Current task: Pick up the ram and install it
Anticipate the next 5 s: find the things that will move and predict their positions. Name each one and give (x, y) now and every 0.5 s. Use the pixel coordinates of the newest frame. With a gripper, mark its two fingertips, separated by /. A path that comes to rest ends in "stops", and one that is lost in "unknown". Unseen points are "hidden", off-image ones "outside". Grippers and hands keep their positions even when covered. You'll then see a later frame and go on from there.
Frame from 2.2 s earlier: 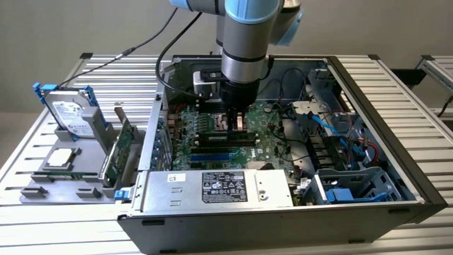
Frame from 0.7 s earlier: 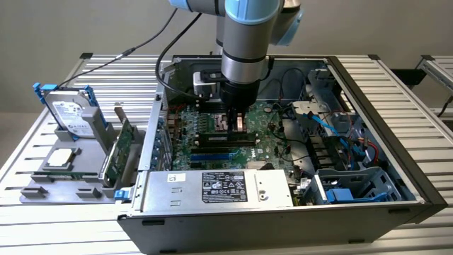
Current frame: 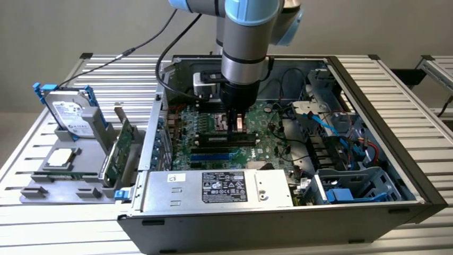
gripper: (231, 138)/(231, 139) (231, 138)/(231, 140) (231, 138)/(231, 140) (231, 139)/(231, 140) (231, 139)/(231, 140) (230, 138)/(231, 142) (229, 135)/(231, 144) (229, 132)/(231, 143) stops

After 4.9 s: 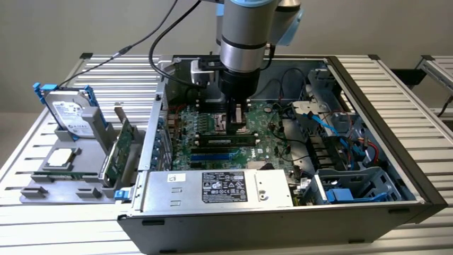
gripper: (230, 129)/(231, 135) (230, 131)/(230, 132) (230, 131)/(230, 132) (230, 131)/(230, 132) (230, 132)/(230, 132) (230, 134)/(230, 134) (230, 137)/(230, 137) (230, 137)/(230, 137) (230, 137)/(230, 137) (230, 138)/(230, 138) (230, 132)/(230, 132)

